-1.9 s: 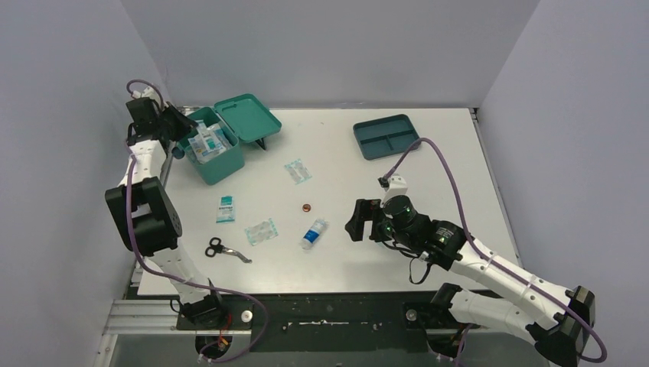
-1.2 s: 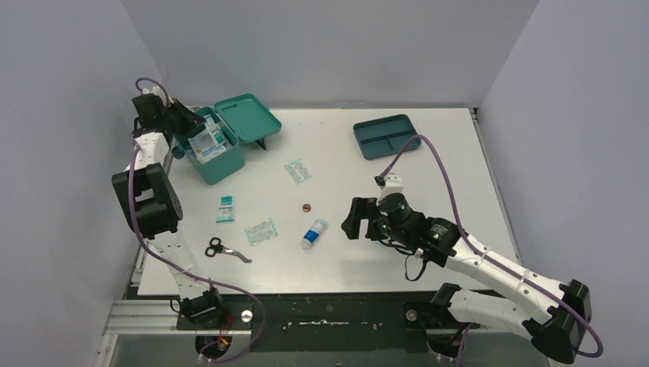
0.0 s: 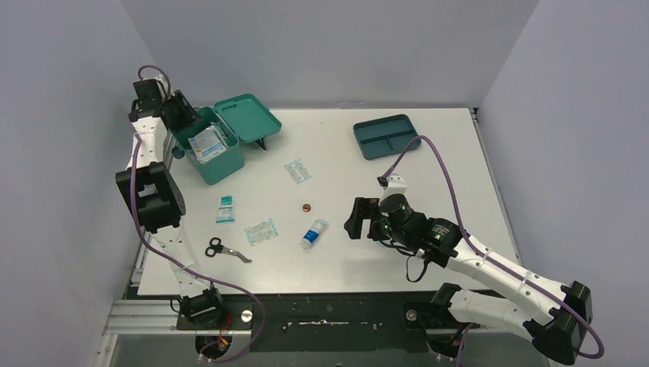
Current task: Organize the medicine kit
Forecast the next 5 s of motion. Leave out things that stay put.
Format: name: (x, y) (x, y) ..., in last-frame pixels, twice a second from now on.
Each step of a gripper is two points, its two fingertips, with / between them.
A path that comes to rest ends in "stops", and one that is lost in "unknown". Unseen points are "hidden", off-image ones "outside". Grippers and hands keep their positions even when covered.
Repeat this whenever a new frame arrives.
robot's left gripper: (194, 122)/(200, 118) (198, 129)/(207, 126) (203, 132)/(210, 130) (209, 131)/(215, 128) (212, 130)/(216, 129) (213, 132)/(213, 132) (199, 133)/(199, 133) (204, 129)/(206, 128) (195, 124)/(204, 120) (202, 162)/(219, 157) (214, 199)/(241, 193)

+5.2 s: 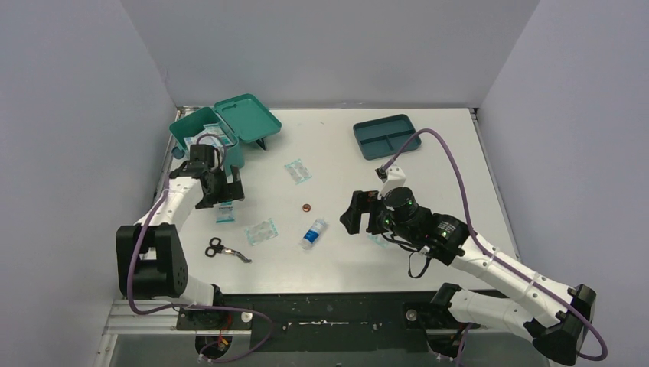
small teal and white packet: (225, 209) (225, 209) (225, 209) (229, 208) (233, 207) (251, 197) (275, 185) stops
robot's left gripper: (214, 205)/(241, 199) (215, 215)/(239, 209) (217, 218)/(238, 213) (226, 216)/(238, 213) (228, 216)/(239, 214) (226, 211)/(236, 209) (215, 166)/(225, 164) (236, 174)/(256, 172) (245, 183)/(271, 175) (258, 186)/(270, 182) (261, 187)/(269, 184)

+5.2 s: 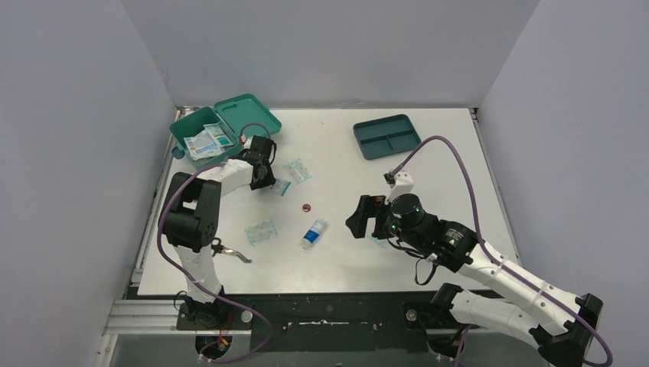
small teal and white packet: (276, 185) (282, 190) (290, 197) stops
robot's left gripper: (262, 185)/(268, 184) (268, 186)/(268, 186) (279, 192)/(280, 192) (276, 186)/(277, 186) (282, 193)/(282, 193) stops
robot's right gripper: (346, 222)/(373, 219) (340, 220)/(367, 218) (311, 204)/(337, 204) (303, 191)/(317, 192) (295, 189)/(309, 190) (288, 190)/(302, 191) (279, 186)/(292, 188) (276, 182)/(288, 186) (285, 185)/(294, 187) (288, 189)/(299, 189) (284, 193)/(293, 194)

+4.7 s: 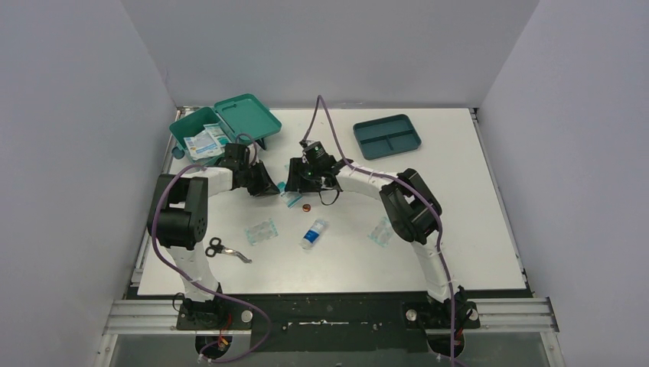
small teal and white packet: (289, 195) (288, 197) (287, 197) (288, 189) (288, 175) (285, 169) (285, 169) (279, 165) (252, 157) (225, 148) (202, 141)
robot's left gripper: (279, 192)/(279, 191) (278, 191)/(279, 191) (278, 191)/(279, 191) (258, 179)/(269, 173) (266, 180)/(276, 174) (276, 168)/(281, 164) (283, 167)/(283, 166) (278, 161)/(278, 161) (229, 138)/(229, 138) (203, 141)/(203, 141) (200, 137)/(200, 137)
robot's right gripper: (285, 190)/(297, 191) (286, 194)/(292, 196) (291, 196)/(291, 196) (294, 192)/(294, 192) (293, 175)/(293, 175) (290, 170)/(290, 170) (291, 173)/(291, 173) (296, 174)/(304, 178) (309, 197)/(329, 199) (318, 200)/(339, 201) (317, 195)/(339, 195)

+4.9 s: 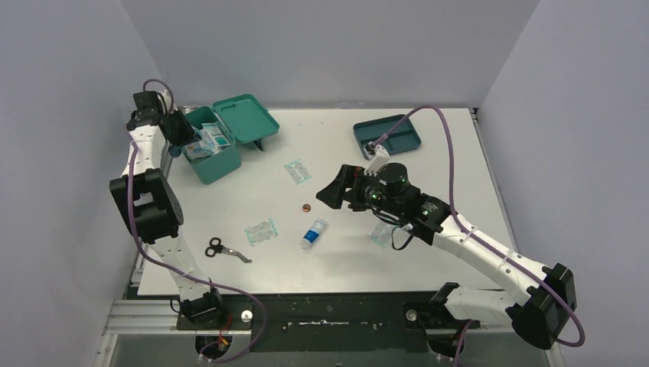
robot's left gripper: (200, 137)/(200, 137) (204, 138)/(206, 137) (193, 141)/(200, 137) (197, 148)/(207, 143) (197, 149)/(207, 144) (192, 130)/(204, 123) (213, 154)/(227, 148) (246, 186)/(264, 186) (240, 199)/(267, 200) (233, 198)/(261, 198) (241, 197)/(263, 196)
robot's right gripper: (318, 195)/(339, 195) (316, 195)/(338, 195) (316, 195)/(338, 195) (316, 195)/(338, 195) (316, 196)/(338, 195) (327, 195)/(352, 198) (337, 194)/(362, 199) (356, 184)/(384, 191) (327, 205)/(347, 210) (311, 226)/(324, 232) (310, 224)/(315, 226)

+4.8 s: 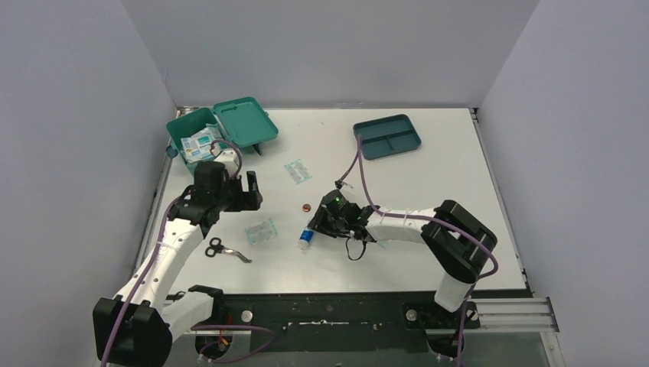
white bandage roll with blue label: (307, 234) (302, 215) (299, 212) (292, 220) (289, 224) (289, 224) (289, 224) (290, 222) (291, 221) stops
robot's left gripper: (237, 197)/(261, 197) (269, 192)/(284, 191) (287, 194)/(295, 193) (274, 208)/(288, 204) (268, 217)/(282, 204) (278, 225)/(288, 208) (282, 228)/(290, 213) (285, 226)/(289, 218) (283, 216)/(285, 213) (282, 221)/(287, 211) (285, 227)/(291, 217)
robot's right gripper: (309, 226)/(314, 229) (307, 203)/(311, 204) (304, 195)/(308, 196) (306, 201)/(313, 202) (312, 210)/(323, 211) (329, 210)/(340, 210) (334, 210)/(345, 210) (336, 210)/(348, 210) (336, 210)/(348, 211) (336, 211)/(350, 212) (338, 212)/(353, 213)

